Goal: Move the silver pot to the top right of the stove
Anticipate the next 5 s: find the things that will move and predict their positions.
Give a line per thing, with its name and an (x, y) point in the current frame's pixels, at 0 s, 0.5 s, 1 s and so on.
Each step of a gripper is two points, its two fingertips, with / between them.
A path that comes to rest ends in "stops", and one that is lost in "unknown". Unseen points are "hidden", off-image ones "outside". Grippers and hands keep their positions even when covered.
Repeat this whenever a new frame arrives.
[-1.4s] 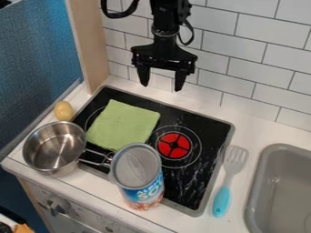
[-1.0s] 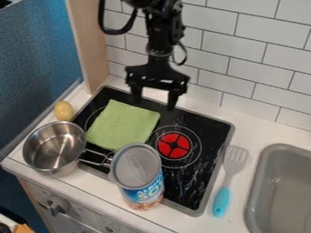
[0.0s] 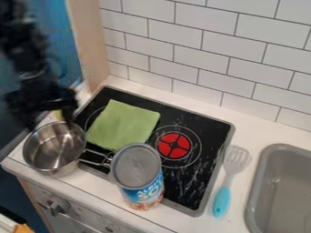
silver pot: (57, 149) (57, 149) (57, 149) (57, 149) (59, 146) (57, 142) (59, 128) (83, 105) (135, 98) (180, 98) (185, 106)
black robot gripper: (31, 129)/(69, 125) (11, 145)/(49, 141) (12, 152)/(48, 147) (15, 157)/(41, 152) (22, 157)/(35, 154) (20, 153)/(28, 151) (23, 139)/(31, 137) (50, 116)/(58, 116) (101, 108)/(109, 108) (145, 107)/(153, 107) (149, 113)/(162, 112)

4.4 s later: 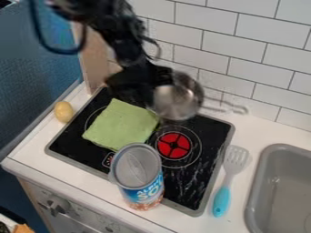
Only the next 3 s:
silver pot: (179, 97) (184, 104) (190, 112) (195, 120) stops
black robot gripper: (144, 106)/(151, 106) (148, 112)/(160, 111) (152, 118)/(170, 117) (156, 124)/(179, 123) (142, 112)/(171, 113) (125, 95)/(159, 99) (114, 85)/(151, 90)

